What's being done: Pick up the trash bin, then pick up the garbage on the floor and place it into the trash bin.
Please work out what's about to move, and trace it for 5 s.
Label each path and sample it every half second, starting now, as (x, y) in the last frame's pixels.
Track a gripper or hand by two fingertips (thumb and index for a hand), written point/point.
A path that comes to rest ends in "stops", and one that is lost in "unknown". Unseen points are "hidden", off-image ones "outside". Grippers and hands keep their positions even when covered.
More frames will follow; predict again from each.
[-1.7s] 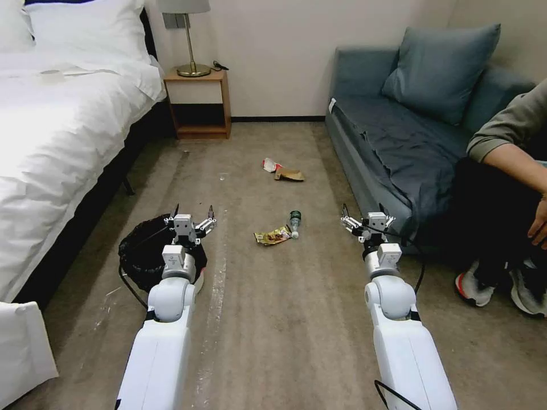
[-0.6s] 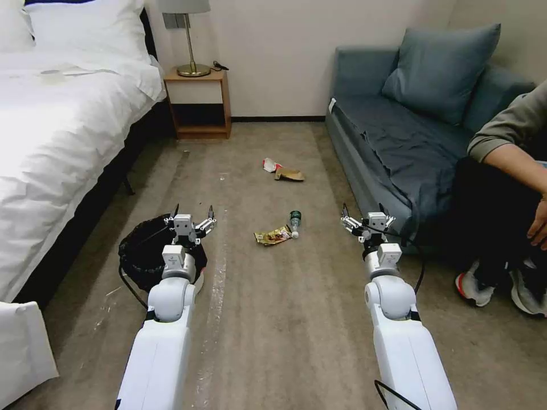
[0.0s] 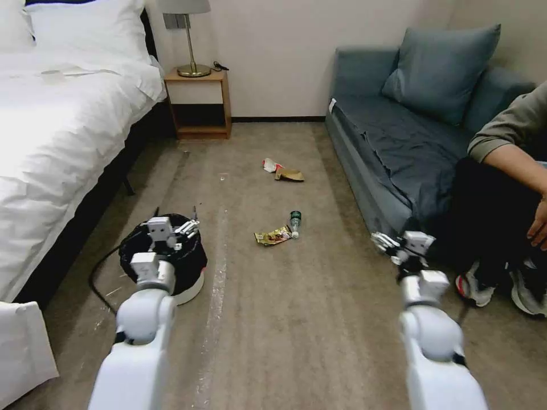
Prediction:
trash bin with black liner: (163, 259) (163, 259) (163, 259) (163, 259) (163, 259) (163, 259) (163, 258) (162, 256) (157, 251) (153, 246) (154, 245)
person's hand: (528, 237)/(532, 245) (527, 237)/(531, 245) (523, 238)/(528, 246) (521, 239)/(526, 248) (519, 240)/(524, 248) (522, 240)/(527, 249) (530, 240)/(536, 249) (535, 240)/(542, 248) (525, 238)/(533, 245) (516, 236)/(525, 242) (517, 238)/(529, 240)
robot's left gripper: (158, 212)/(196, 210) (153, 216)/(191, 214) (117, 250)/(150, 233) (96, 283)/(121, 257) (114, 272)/(135, 247) (125, 268)/(140, 250) (130, 268)/(134, 264) (131, 269)/(132, 268) (113, 249)/(115, 248) (103, 245)/(104, 244) (110, 248)/(111, 247)
robot's right gripper: (414, 220)/(375, 219) (447, 232)/(401, 230) (408, 242)/(368, 244) (417, 238)/(376, 242) (404, 241)/(364, 247) (402, 245)/(363, 252) (400, 245)/(361, 252) (403, 243)/(364, 249) (402, 237)/(362, 241) stops

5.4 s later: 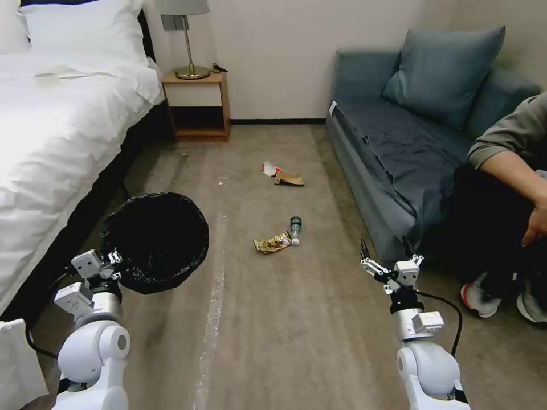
trash bin with black liner: (156, 243) (154, 242) (151, 243) (151, 243) (145, 244) (142, 245) (143, 246) (146, 247) (148, 249) (150, 251) (154, 250)
plastic bottle with green label: (295, 231) (297, 237) (298, 250) (299, 261) (301, 276) (301, 294) (303, 310) (304, 324) stops
gold snack wrapper: (273, 243) (274, 251) (274, 265) (274, 277) (274, 293) (273, 313) (273, 331) (273, 346) stops
brown paper bag: (289, 179) (291, 184) (291, 191) (291, 198) (292, 207) (291, 217) (292, 226) (294, 233) stops
crushed red and white paper cup: (272, 169) (273, 173) (273, 180) (273, 186) (273, 195) (273, 203) (273, 212) (273, 218) stops
person's hand: (523, 245)/(542, 247) (538, 260)/(546, 262) outside outside outside outside outside outside outside outside outside
robot's left gripper: (110, 246)/(112, 245) (109, 245)/(111, 244) (106, 246)/(108, 245) (105, 246)/(107, 245) (100, 249)/(102, 248) (96, 249)/(97, 248) (95, 250)/(97, 249) (99, 251)/(101, 250) (105, 251)/(106, 250) (107, 254)/(109, 254) (113, 253)/(114, 253)
robot's right gripper: (402, 238)/(362, 241) (401, 239)/(362, 242) (400, 240)/(361, 244) (398, 240)/(359, 244) (397, 241)/(358, 245) (394, 243)/(355, 248) (390, 245)/(352, 251) (376, 248)/(340, 256) (339, 264)/(309, 269) (318, 302)/(290, 304) (316, 315)/(290, 316)

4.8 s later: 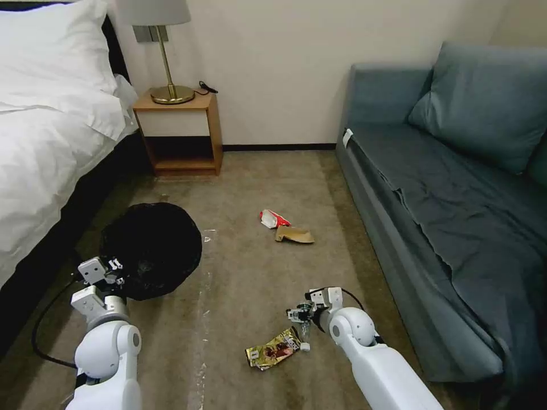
trash bin with black liner: (151, 250) (159, 249) (155, 248) (156, 245) (166, 254) (170, 254) (174, 255) (176, 255) (173, 254) (167, 252) (166, 254)
plastic bottle with green label: (304, 326) (304, 326) (309, 324) (311, 322) (260, 247) (231, 249) (202, 251) (180, 260) (182, 274) (179, 275) (178, 276)
robot's left gripper: (107, 254)/(109, 254) (115, 251)/(117, 250) (111, 250)/(112, 250) (113, 248)/(114, 248) (124, 256)/(125, 255) (129, 257)/(130, 256) (135, 256)/(137, 255) (136, 256)/(138, 256) (133, 255)/(135, 255) (125, 255)/(127, 254) (125, 257)/(126, 256)
robot's right gripper: (313, 310)/(287, 312) (320, 321)/(294, 322) (317, 326)/(298, 326) (312, 317)/(304, 318) (268, 255)/(261, 257) (189, 228)/(180, 232) (187, 245)/(176, 252) (192, 238)/(165, 256) (215, 213)/(184, 228) (252, 233)/(221, 241) (272, 296)/(243, 305)

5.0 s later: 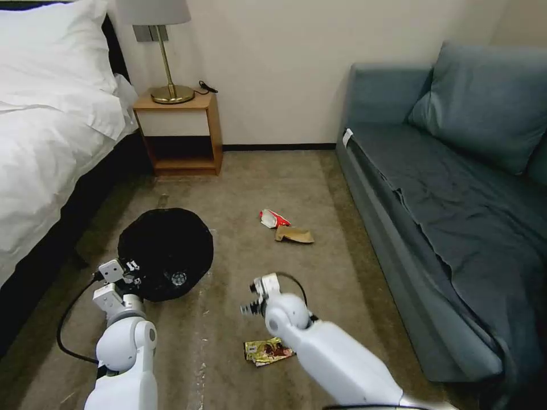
trash bin with black liner: (166, 254) (168, 258) (164, 257) (164, 255) (165, 255) (166, 256) (169, 258) (174, 257) (181, 257) (184, 256) (185, 256)
plastic bottle with green label: (178, 276) (179, 280) (177, 279) (178, 277) (178, 277) (179, 278) (181, 279) (185, 278) (191, 278) stops
gold snack wrapper: (273, 348) (273, 348) (273, 347) (272, 342) (273, 338) (269, 314) (261, 276) (214, 216) (174, 231) (180, 239) (188, 266)
robot's left gripper: (125, 257)/(126, 256) (126, 260)/(127, 259) (125, 260)/(127, 259) (123, 258)/(125, 257) (123, 258)/(125, 257) (125, 258)/(126, 257) (129, 261)/(130, 260) (132, 259)/(134, 258) (141, 258)/(143, 258) (144, 257)/(146, 256) (146, 257)/(148, 256)
robot's right gripper: (272, 296)/(243, 305) (280, 330)/(253, 344) (284, 340)/(259, 355) (283, 339)/(264, 349) (280, 340)/(271, 345) (275, 342)/(275, 342) (261, 279)/(261, 279) (227, 220)/(227, 220) (178, 234)/(178, 234) (191, 235)/(175, 243) (200, 231)/(168, 248)

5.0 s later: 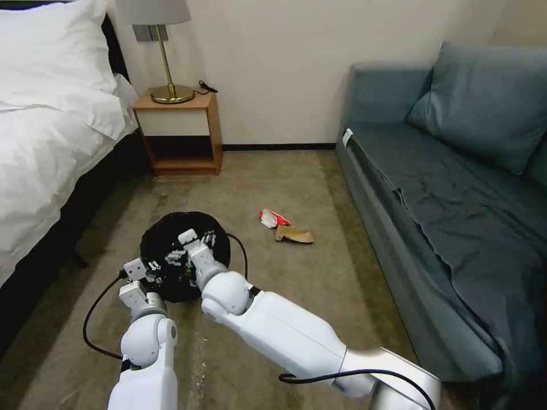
plastic bottle with green label: (195, 278) (189, 278) (192, 277) (201, 279) (194, 281) (191, 283) (191, 285) stops
gold snack wrapper: (188, 266) (182, 272) (185, 271) (196, 272) (189, 275) (186, 277) stops
brown paper bag: (294, 235) (294, 235) (294, 235) (294, 235) (294, 235) (294, 238) (294, 245) (295, 250) (296, 262) (297, 273) (299, 294)
crushed red and white paper cup: (273, 220) (273, 220) (273, 220) (273, 220) (273, 220) (273, 223) (273, 228) (273, 233) (273, 243) (273, 253) (273, 270)
robot's right gripper: (200, 231)/(168, 248) (272, 193)/(240, 203) (354, 222)/(320, 224) (367, 225)/(333, 226) (367, 227)/(333, 227) (366, 228)/(332, 228) (365, 230)/(331, 230) (364, 231)/(331, 232) (364, 231)/(331, 232) (366, 233)/(332, 233) (365, 237)/(331, 238)

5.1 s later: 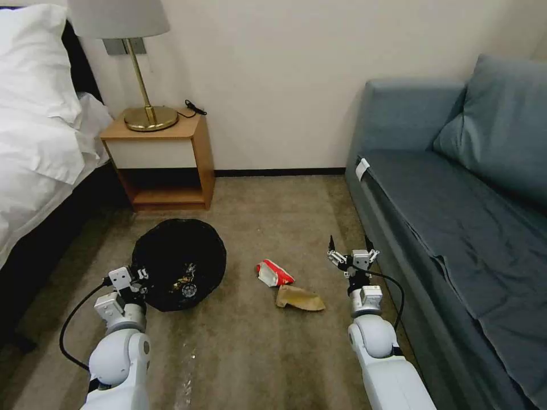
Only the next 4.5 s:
brown paper bag: (299, 298) (302, 318) (302, 318) (302, 318) (302, 318) (302, 318) (299, 319) (302, 313) (285, 271) (231, 230)
crushed red and white paper cup: (273, 273) (274, 290) stops
robot's right gripper: (365, 237)/(331, 238) (361, 238)/(328, 239) (310, 235)/(285, 255) (288, 277)/(282, 307) (300, 290)/(301, 320) (309, 299)/(309, 328) (306, 311)/(306, 326) (307, 315)/(307, 315) (300, 295)/(300, 296) (230, 218)/(230, 218)

